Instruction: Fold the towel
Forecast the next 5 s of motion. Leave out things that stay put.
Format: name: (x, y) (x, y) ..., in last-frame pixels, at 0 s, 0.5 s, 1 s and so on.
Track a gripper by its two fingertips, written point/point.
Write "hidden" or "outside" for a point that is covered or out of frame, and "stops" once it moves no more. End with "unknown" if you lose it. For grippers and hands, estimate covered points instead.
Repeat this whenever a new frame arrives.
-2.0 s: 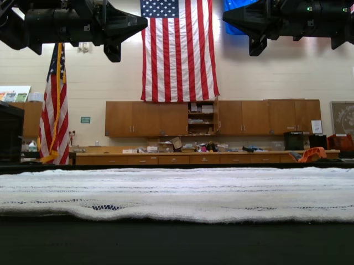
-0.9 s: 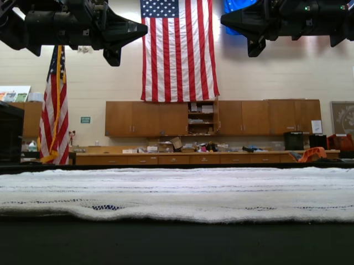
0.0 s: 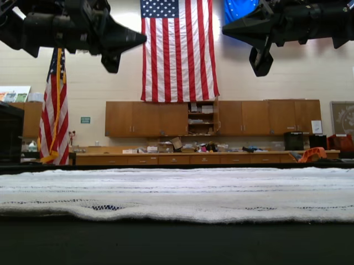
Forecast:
left gripper: (146, 38)/(146, 40) (132, 63)/(132, 65) (117, 83)/(116, 85) (127, 87)/(126, 90) (120, 86)/(118, 88) (126, 66)/(123, 70) (112, 81)/(117, 76) (114, 124)/(122, 120) (113, 138)/(132, 138) (129, 141)/(151, 145) (210, 100)/(203, 108)
right gripper: (222, 29)/(223, 32) (218, 50)/(218, 53) (225, 54)/(225, 59) (225, 86)/(227, 90) (204, 117)/(216, 131) (185, 133)/(198, 140) (190, 159)/(198, 160) (193, 166)/(196, 167) (197, 166)/(201, 167) (200, 165)/(204, 165) (197, 153)/(202, 155)

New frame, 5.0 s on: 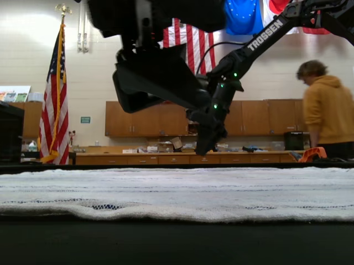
white striped towel: (180, 190) (180, 190) (180, 188) (180, 188) (180, 187) (184, 176) stops
left gripper: (210, 100)/(203, 108) (241, 197)/(213, 213) (226, 195)/(204, 199) (218, 204)/(214, 204) (200, 203)/(196, 202) (210, 154)/(205, 154) (214, 138)/(208, 140) (214, 141)/(208, 142) stops
right gripper: (197, 153)/(202, 155) (198, 151)/(203, 153) (201, 150)/(206, 151) (201, 150)/(206, 151) (202, 149)/(207, 150) (202, 150)/(207, 151) (197, 156)/(204, 158) (194, 161)/(200, 163) (191, 165)/(197, 166) (191, 167)/(195, 168) (191, 164)/(194, 165)

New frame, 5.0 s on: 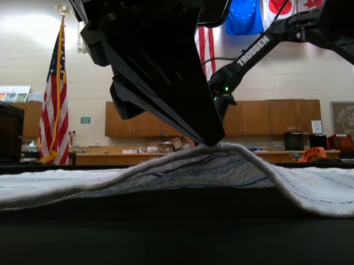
white striped towel: (185, 175) (181, 178) (181, 174) (181, 174) (181, 174) (183, 156) (185, 133) (176, 118) (160, 107) (144, 96) (151, 87)
left gripper: (215, 143)/(210, 144) (212, 65)/(202, 68) (202, 116)/(191, 120) (214, 155)/(201, 155) (226, 194)/(211, 190) (214, 152)/(203, 148) (197, 90)/(191, 88) outside outside outside outside
right gripper: (191, 164)/(194, 165) (189, 138)/(192, 139) (188, 124)/(191, 125) (188, 125)/(191, 126) (188, 126)/(191, 127) (188, 121)/(191, 122) (189, 114)/(192, 115) (189, 97)/(192, 98) (190, 72)/(192, 74) (190, 48)/(192, 50) (190, 44)/(192, 46)

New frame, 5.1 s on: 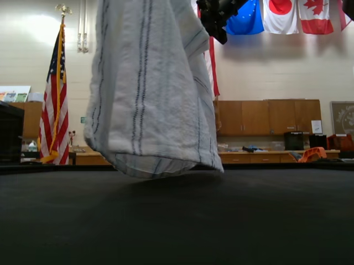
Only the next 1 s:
white striped towel: (154, 86) (132, 86) (161, 83)
right gripper: (190, 44)/(192, 46) (205, 35)/(207, 37) (212, 23)/(214, 25)

